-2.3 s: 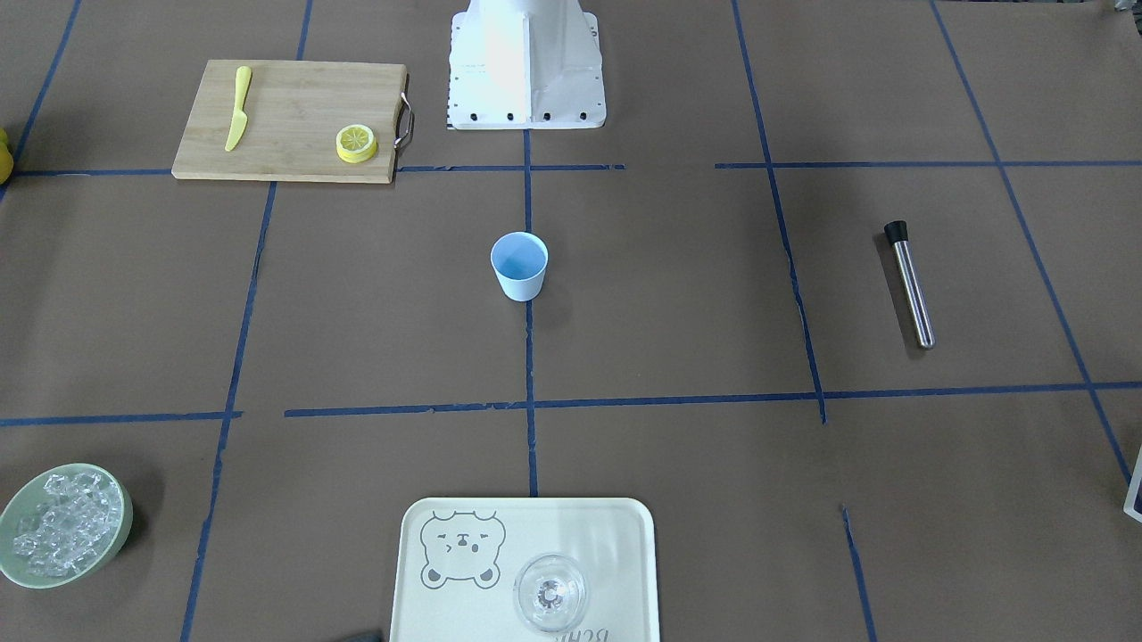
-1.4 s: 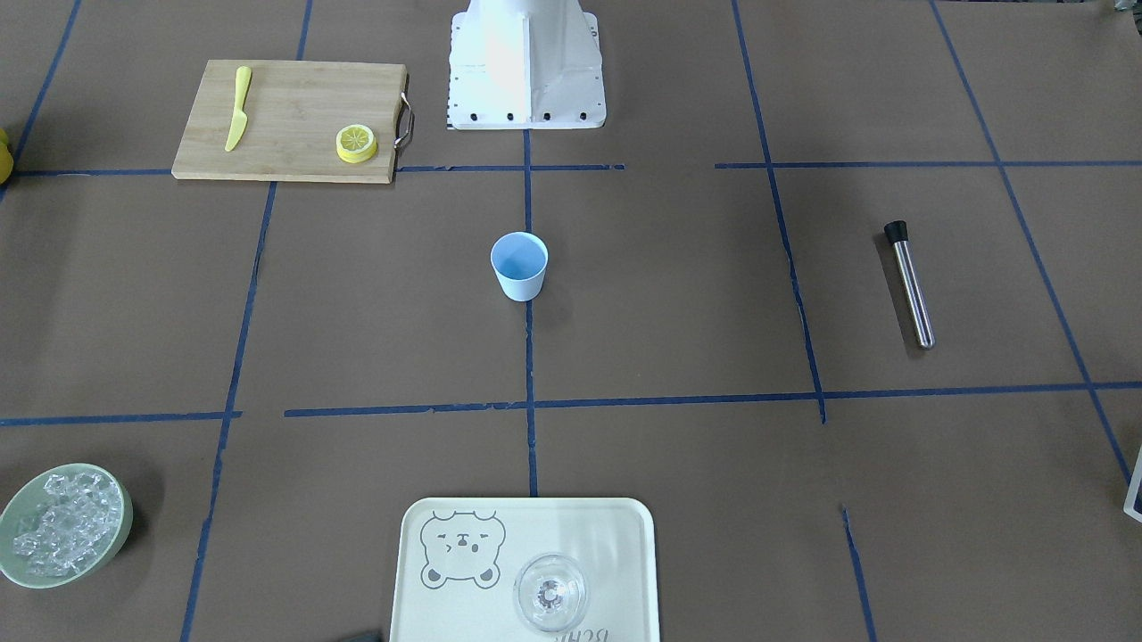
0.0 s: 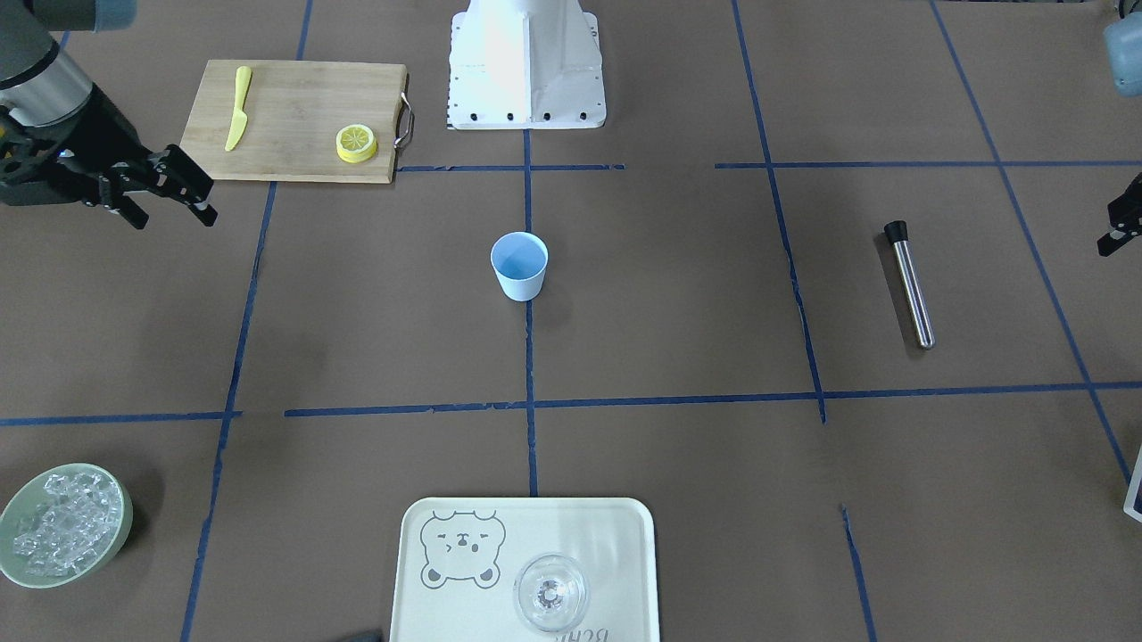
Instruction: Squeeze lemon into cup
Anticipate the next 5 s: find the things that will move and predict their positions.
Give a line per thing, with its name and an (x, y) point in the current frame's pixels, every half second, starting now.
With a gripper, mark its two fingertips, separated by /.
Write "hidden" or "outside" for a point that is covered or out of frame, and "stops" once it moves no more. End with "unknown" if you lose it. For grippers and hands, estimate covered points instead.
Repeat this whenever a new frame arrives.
robot's right gripper: (214, 222)/(149, 225) (313, 191)/(253, 194) (368, 156)/(311, 160) (381, 139)/(327, 144) (382, 139)/(328, 144) (383, 140)/(329, 145) (382, 144)/(327, 148) (380, 146)/(328, 151) (376, 150)/(338, 153) (371, 154)/(336, 157) (368, 156)/(334, 159)

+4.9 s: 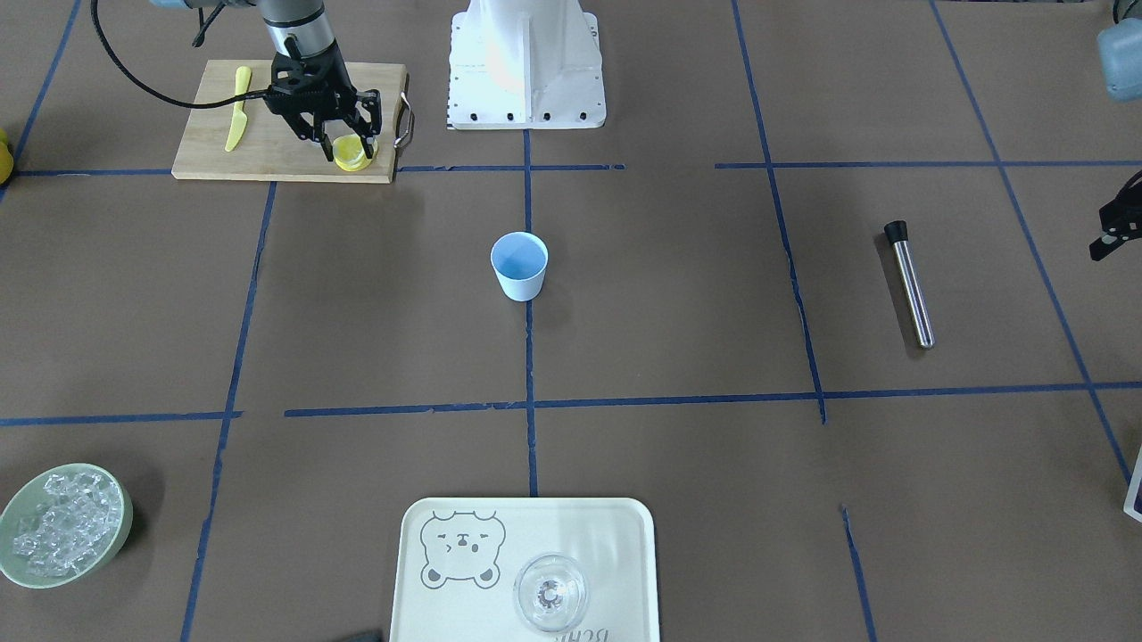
lemon slice: (350, 148) (352, 146) (356, 143) (362, 140) (379, 145) (430, 173) (480, 201) (502, 229) (511, 242) (513, 250) (519, 269)
robot's right gripper: (369, 157)/(333, 159) (364, 154)/(345, 155) (368, 140)/(351, 142) (367, 140)/(348, 142) (390, 141)/(369, 144) (461, 159)/(437, 161) (496, 202)/(470, 204) (524, 242)/(498, 242) (524, 244)/(498, 245) (531, 243)/(492, 244) (544, 238)/(482, 240)

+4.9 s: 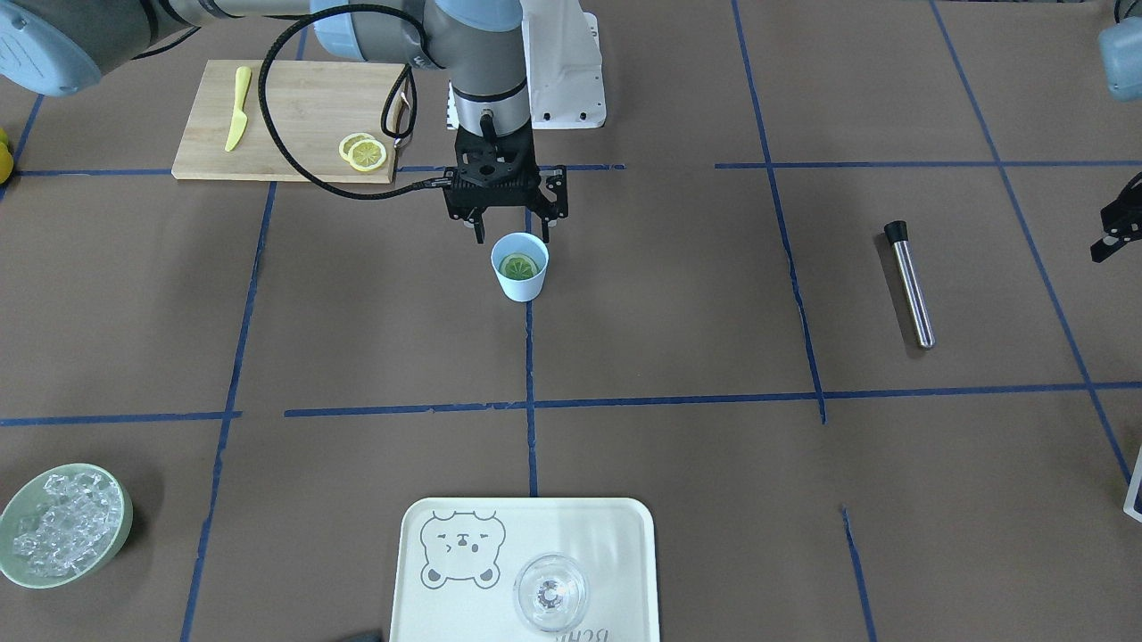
robot's left gripper: outside/(1099, 257) outside/(1089, 270) (1070, 288)/(1000, 277) (1004, 280)/(939, 276) (971, 279)/(910, 278) (963, 293)/(904, 291) (955, 307)/(897, 304) (950, 308)/(894, 305) (945, 307)/(892, 304) (939, 307)/(895, 305) (922, 307)/(904, 305)
robot's right gripper: (543, 239)/(483, 240) (509, 243)/(439, 244) (357, 264)/(276, 269) (136, 280)/(41, 293) outside outside stops

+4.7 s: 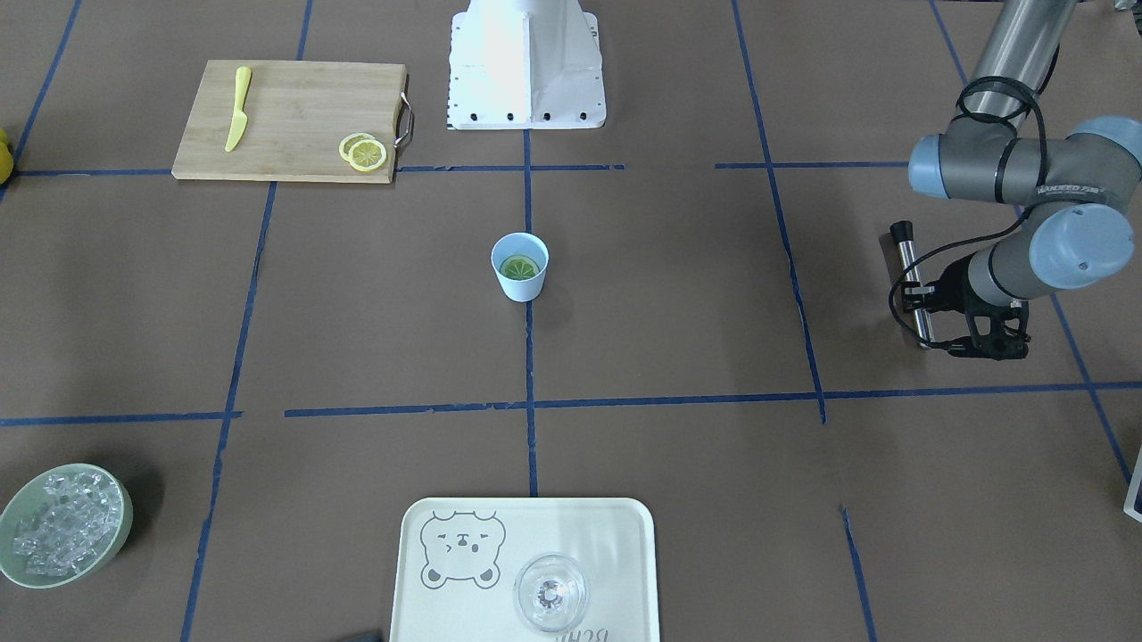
steel muddler with black tip: (914, 284) (921, 284) (867, 281) (803, 278) (738, 275) (654, 240) (584, 210) (557, 204) (541, 211) (528, 221) (522, 224)
robot's left gripper: (929, 307)/(900, 306) (929, 307)/(911, 306) (977, 331)/(954, 328) (894, 324)/(867, 322) (753, 287)/(726, 282) (666, 241)/(638, 229) (592, 212)/(566, 200) (580, 205)/(554, 193) (564, 215)/(540, 205) (538, 217)/(515, 208) (533, 222)/(511, 213)

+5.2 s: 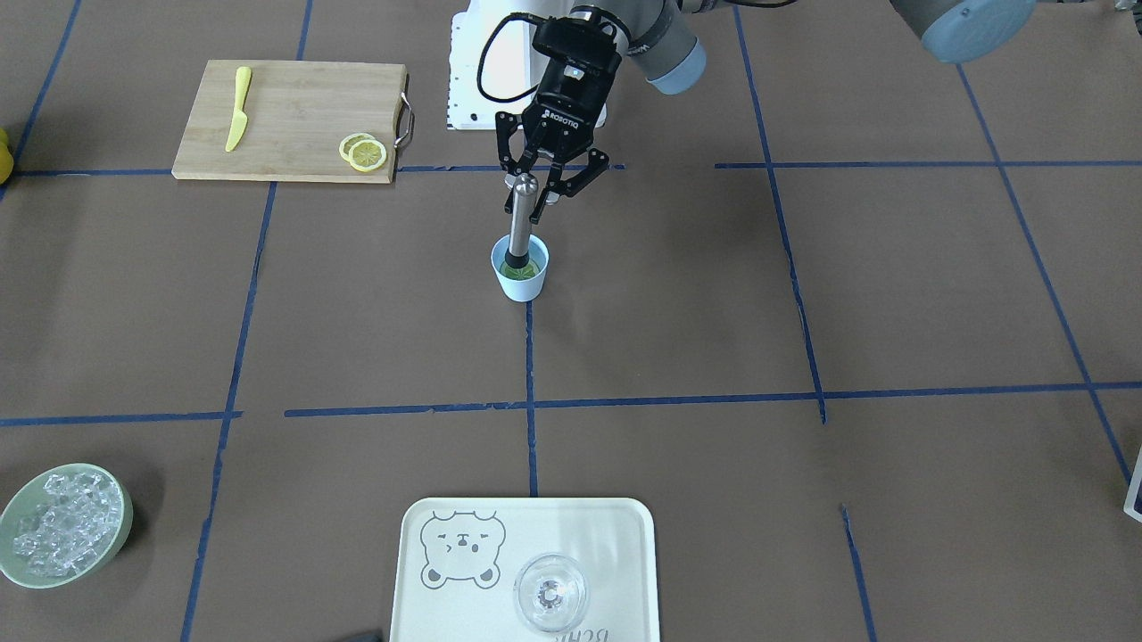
steel muddler with black tip: (521, 223) (522, 231) (524, 238) (523, 239) (517, 221) (511, 183) (541, 176) (639, 200) (726, 219) (782, 226) (838, 233)
robot's left gripper: (531, 220)/(509, 211) (527, 223)/(506, 214) (531, 236)/(510, 228) (532, 241)/(511, 233) (524, 220)/(503, 211) (516, 171)/(494, 160) (537, 179)/(514, 166) (649, 235)/(628, 221) (724, 223)/(704, 211) (793, 223)/(774, 215) (856, 241)/(836, 240)

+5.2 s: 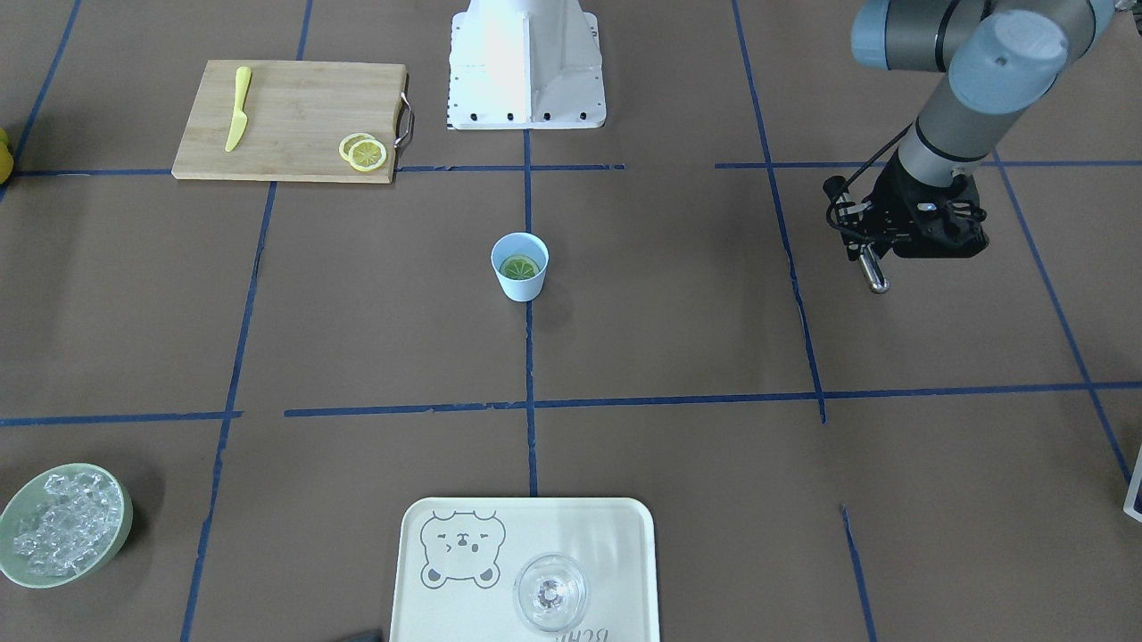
steel muddler with black tip: (856, 235) (882, 249) (908, 263) (930, 275) stops
robot's left gripper: (871, 254)/(851, 254) (917, 283)/(897, 283) (938, 292)/(918, 293) (949, 296)/(929, 298) (969, 293)/(912, 301) (1012, 311)/(943, 322) (1113, 323)/(1032, 332) outside outside outside outside

